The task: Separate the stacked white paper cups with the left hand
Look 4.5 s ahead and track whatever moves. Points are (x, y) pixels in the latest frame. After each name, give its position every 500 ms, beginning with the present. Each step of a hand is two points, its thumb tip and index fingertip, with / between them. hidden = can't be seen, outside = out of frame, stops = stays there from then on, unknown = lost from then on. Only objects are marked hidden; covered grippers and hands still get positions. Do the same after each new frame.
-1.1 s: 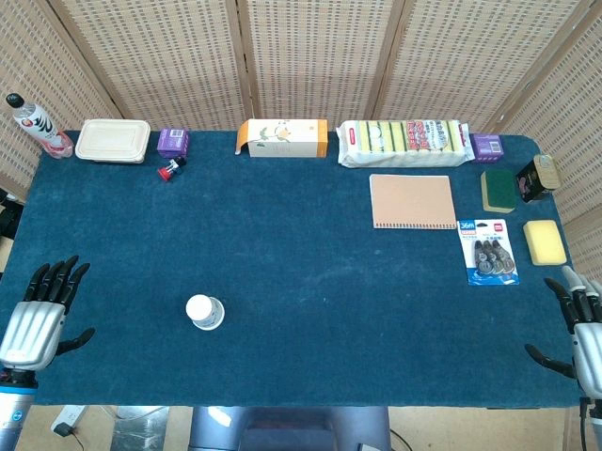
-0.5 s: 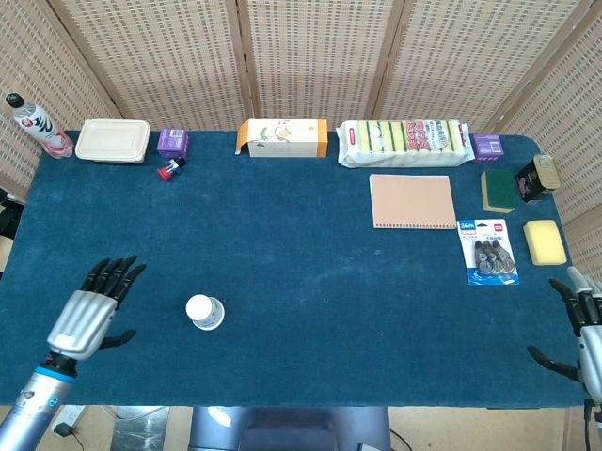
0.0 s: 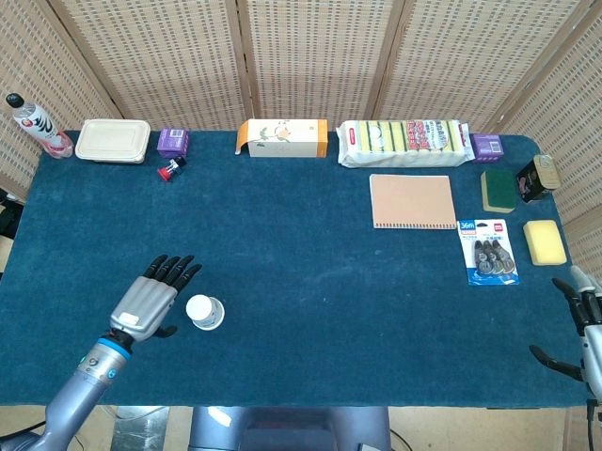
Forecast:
white paper cup: (204, 311) (204, 311) (204, 311) (204, 311) (202, 310) (193, 303) (170, 297) (162, 300) (173, 305) (173, 305)
left robot hand: (176, 328)/(201, 266) (192, 330)/(215, 278) (195, 326)/(214, 285) (195, 324)/(210, 288) (193, 323)/(207, 287) (183, 319)/(196, 282) (159, 312)/(169, 277) (151, 314)/(162, 279) (163, 318)/(176, 275) (165, 319)/(179, 264)

